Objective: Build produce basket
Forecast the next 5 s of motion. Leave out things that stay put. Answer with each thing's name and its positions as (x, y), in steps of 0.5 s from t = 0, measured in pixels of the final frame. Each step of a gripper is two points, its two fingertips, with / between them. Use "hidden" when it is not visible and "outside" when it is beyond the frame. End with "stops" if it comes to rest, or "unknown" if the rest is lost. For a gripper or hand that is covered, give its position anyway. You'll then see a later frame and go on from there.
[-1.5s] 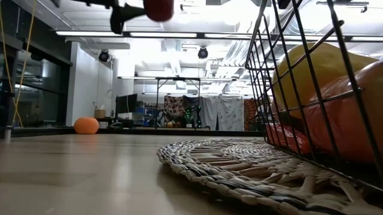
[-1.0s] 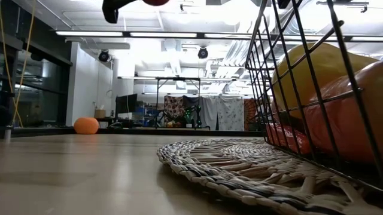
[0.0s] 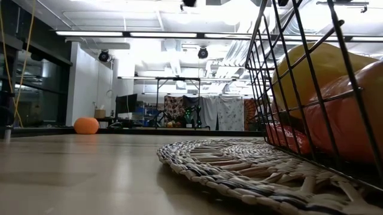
robot's left gripper: outside (286, 5)/outside (271, 32)/(286, 12) (264, 29)/(279, 2) outside outside outside outside outside (95, 63)/(115, 60) (72, 101)/(95, 100)

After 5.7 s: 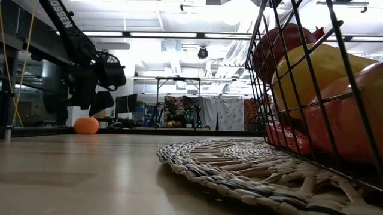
small orange: (86, 125) (92, 124) (95, 124) (92, 125) (89, 125) (89, 125) (98, 122) (104, 121) (123, 99) (150, 27) (140, 0)
robot's left gripper: (67, 116)/(89, 113) (75, 126)/(98, 124) (99, 123)/(123, 120) (103, 93)/(122, 97) (84, 104)/(99, 112) (83, 114)/(98, 124) (84, 123)/(94, 133) (91, 126)/(98, 133) (112, 114)/(121, 117) (156, 35)/(162, 21) outside

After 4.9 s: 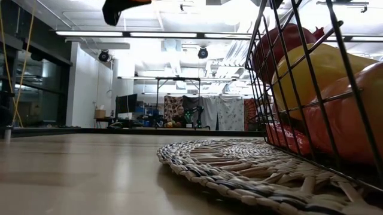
robot's left gripper: (152, 2)/outside outside outside outside outside outside outside outside (289, 29)/(309, 0) outside outside

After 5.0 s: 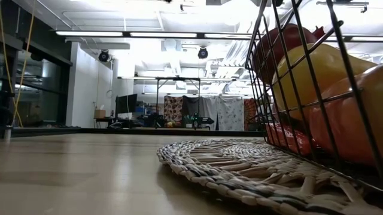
robot's left gripper: outside outside outside outside (101, 15)/(101, 15) (98, 44)/(98, 44) (98, 50)/(98, 50) stops
robot's right gripper: outside outside outside outside outside outside outside outside (307, 7)/(307, 7) (305, 47)/(305, 47) (302, 57)/(302, 57)

